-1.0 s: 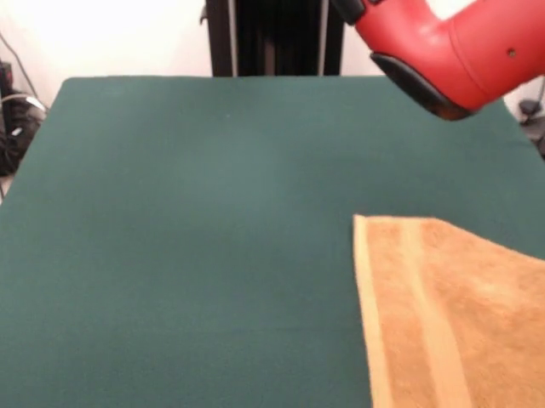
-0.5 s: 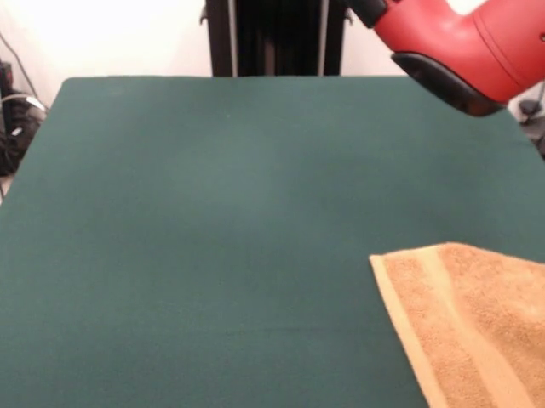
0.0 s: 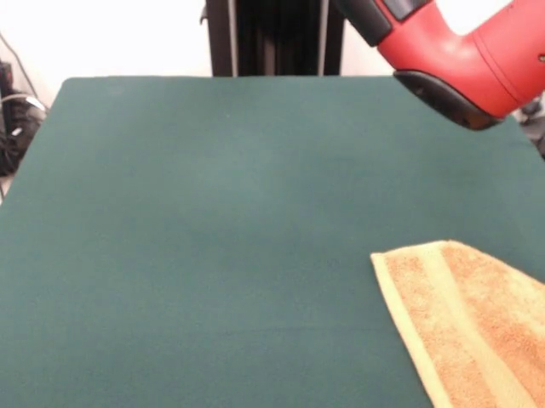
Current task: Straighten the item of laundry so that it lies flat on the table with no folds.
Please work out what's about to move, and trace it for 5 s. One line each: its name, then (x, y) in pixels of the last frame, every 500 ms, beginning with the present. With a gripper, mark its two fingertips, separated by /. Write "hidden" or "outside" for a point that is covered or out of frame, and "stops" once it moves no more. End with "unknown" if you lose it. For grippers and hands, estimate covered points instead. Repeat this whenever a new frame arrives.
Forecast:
red and black robot gripper: outside outside outside outside outside outside outside outside outside (542, 221)/(543, 208) (357, 314)/(426, 328)

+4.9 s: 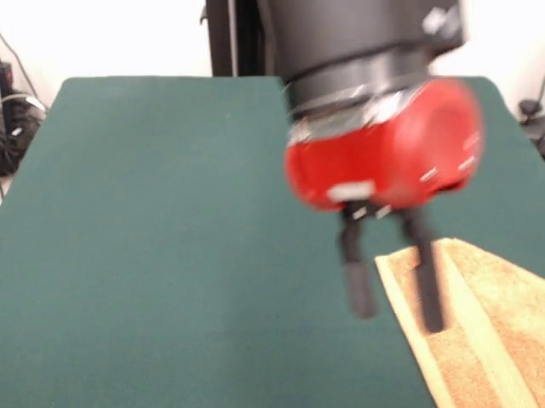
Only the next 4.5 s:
red and black robot gripper: (365, 314)/(435, 327) (286, 317)/(339, 334) (277, 297)/(333, 311) (328, 275)/(406, 282) (408, 280)/(497, 279) (371, 307)/(451, 304) (235, 329)/(280, 331) (375, 328)/(439, 330) (494, 313)/(536, 313) (313, 323)/(360, 326)

